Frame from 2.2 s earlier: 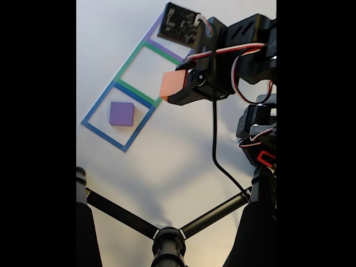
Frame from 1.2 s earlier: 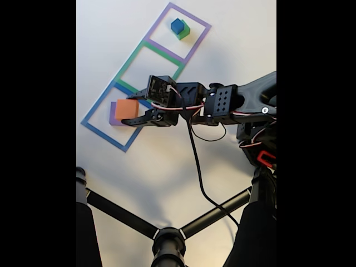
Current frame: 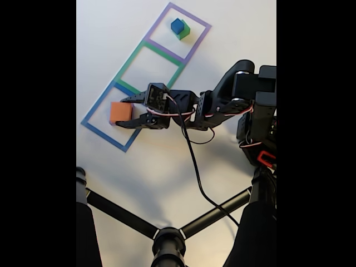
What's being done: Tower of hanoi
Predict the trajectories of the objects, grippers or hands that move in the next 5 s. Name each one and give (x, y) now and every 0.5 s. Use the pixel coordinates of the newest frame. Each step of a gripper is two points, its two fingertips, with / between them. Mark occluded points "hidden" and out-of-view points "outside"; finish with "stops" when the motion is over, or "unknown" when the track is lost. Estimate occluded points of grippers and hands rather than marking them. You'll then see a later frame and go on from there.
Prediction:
black robot gripper: (116, 123)/(121, 101) (115, 127)/(119, 101) (110, 123)/(115, 95) (105, 117)/(110, 87) (163, 59)/(166, 51) (210, 25)/(216, 18) (206, 26)/(220, 15) (185, 38)/(210, 20) (172, 47)/(203, 23) (167, 47)/(197, 23) (163, 44)/(192, 20)

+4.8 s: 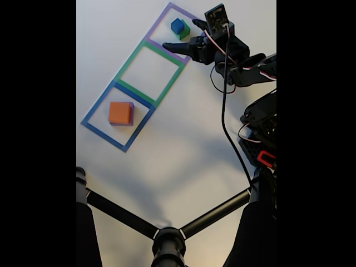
black robot gripper: (163, 45)/(192, 21) (163, 41)/(192, 18) (163, 37)/(192, 16) (157, 35)/(184, 15) (158, 35)/(185, 15) (160, 33)/(184, 16) (162, 32)/(183, 18) (165, 31)/(183, 19) (167, 32)/(182, 21) (167, 31)/(180, 22) (166, 29)/(177, 21)

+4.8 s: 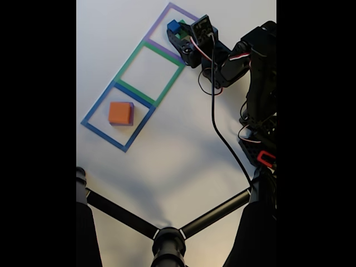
small blue cube: (174, 27) (168, 23) (169, 24) (189, 38) (173, 56) (161, 64) (157, 66) (152, 66) stops
black robot gripper: (168, 31)/(179, 23) (162, 28)/(174, 19) (164, 32)/(176, 20) (184, 48)/(196, 33) (169, 64)/(180, 51) (156, 70)/(166, 59) (152, 72)/(162, 61) (147, 71)/(156, 61) (147, 73)/(156, 62) (144, 79)/(156, 61) (144, 71)/(155, 54)

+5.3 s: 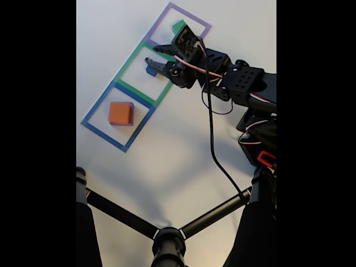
black robot gripper: (146, 59)/(154, 48) (190, 33)/(196, 24) (225, 18)/(231, 8) (206, 30)/(229, 14) (178, 39)/(211, 18) (172, 44)/(204, 23) (169, 44)/(200, 23) (165, 43)/(194, 21) (168, 39)/(192, 22) (171, 35)/(191, 23) (174, 32)/(191, 23)

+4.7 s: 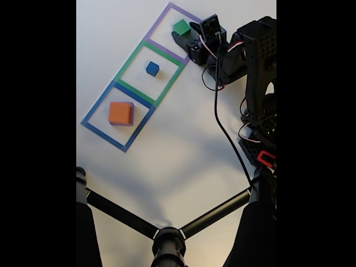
green cube: (182, 28) (185, 27) (178, 20) (165, 4) (173, 41) (175, 70) (150, 86) (135, 94) (125, 100) (117, 102) (117, 105)
black robot gripper: (172, 33)/(190, 23) (176, 31)/(191, 23) (169, 24)/(185, 15) (157, 14)/(174, 1) (167, 54)/(183, 30) (171, 84)/(183, 58) (145, 97)/(155, 75) (130, 104)/(139, 84) (120, 110)/(128, 90) (112, 112)/(120, 92) (113, 115)/(120, 95)

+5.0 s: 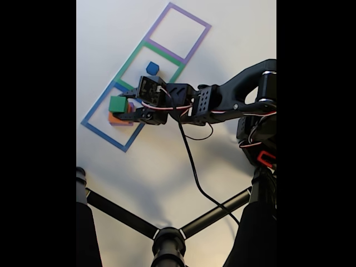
black robot gripper: (113, 115)/(120, 95) (113, 116)/(120, 96) (111, 126)/(118, 97) (102, 99)/(108, 78) (146, 56)/(151, 44) (200, 31)/(205, 24) (190, 47)/(206, 31) (163, 70)/(185, 45) (151, 82)/(171, 54) (144, 88)/(161, 59) (140, 90)/(157, 61)

